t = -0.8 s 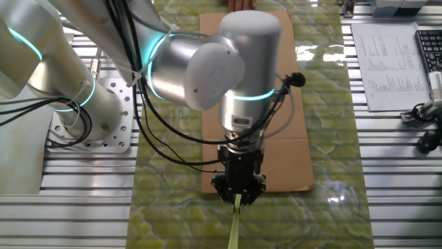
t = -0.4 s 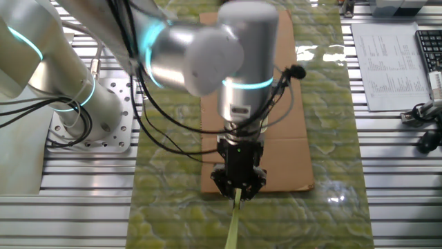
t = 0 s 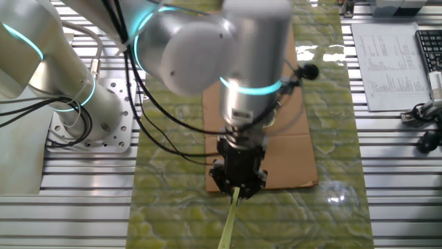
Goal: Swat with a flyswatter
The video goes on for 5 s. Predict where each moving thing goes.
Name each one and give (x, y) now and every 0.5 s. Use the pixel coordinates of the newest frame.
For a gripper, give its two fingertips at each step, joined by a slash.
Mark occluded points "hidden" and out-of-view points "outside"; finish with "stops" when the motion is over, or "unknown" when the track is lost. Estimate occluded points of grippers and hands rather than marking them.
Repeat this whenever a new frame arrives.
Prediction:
gripper: (233, 201)/(237, 202) (232, 198)/(236, 200) (232, 192)/(236, 194) (232, 189)/(236, 190) (230, 184)/(234, 186) (230, 181)/(233, 183) (231, 184)/(235, 185) (231, 183)/(235, 184) (226, 182)/(240, 186) (226, 178)/(237, 184) (230, 177)/(230, 177)

